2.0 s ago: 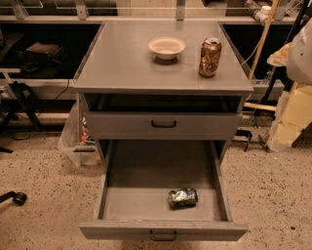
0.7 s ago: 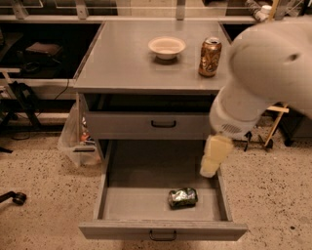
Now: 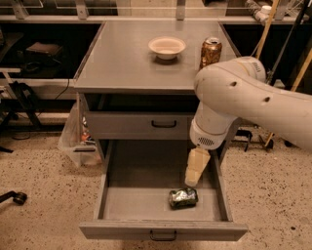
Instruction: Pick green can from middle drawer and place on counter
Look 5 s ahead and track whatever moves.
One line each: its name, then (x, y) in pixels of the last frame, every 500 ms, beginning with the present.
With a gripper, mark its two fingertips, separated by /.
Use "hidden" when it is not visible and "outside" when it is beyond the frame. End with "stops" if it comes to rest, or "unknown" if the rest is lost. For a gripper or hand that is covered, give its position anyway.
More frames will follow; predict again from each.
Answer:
robot gripper: (190, 185)/(194, 130) (201, 185)/(207, 138) (204, 187)/(210, 144) (203, 189)/(209, 148) (202, 191)/(207, 152) (191, 193)/(194, 156) (188, 203)/(186, 167) (184, 206)/(185, 172) (181, 216)/(186, 186) (179, 215)/(184, 189) (179, 210)/(183, 187)

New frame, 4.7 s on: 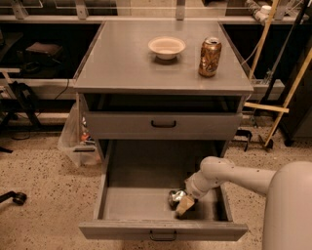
green can: (183, 199) (183, 194) (182, 190) (180, 179) (176, 150) (179, 117) (183, 101) (183, 93) (175, 84) (168, 73) (171, 63)
robot gripper: (178, 215)/(183, 189) (179, 208)/(182, 185) (180, 201)/(182, 181) (178, 189)/(180, 170) (174, 162)/(176, 140) (176, 130)/(179, 107) (180, 113)/(183, 91) (179, 105)/(183, 83) (173, 95)/(176, 73) (168, 84)/(170, 63) (170, 74)/(173, 54)

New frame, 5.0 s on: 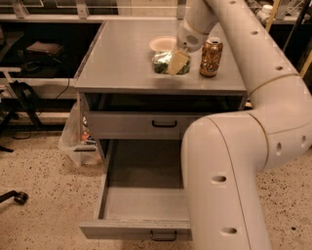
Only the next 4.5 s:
green can: (171, 63) (185, 60) (186, 63) (186, 64) (187, 64) (187, 64) (185, 65) stops
orange can: (210, 57) (216, 55) (227, 55) stops
robot gripper: (170, 74)/(173, 54) (182, 71)/(187, 52) (182, 74)/(188, 55) (183, 74)/(189, 55) (183, 74)/(189, 55) (182, 75)/(189, 54) (181, 79)/(193, 51) (181, 81)/(196, 46) (201, 54)/(217, 23) (220, 29)/(236, 1)

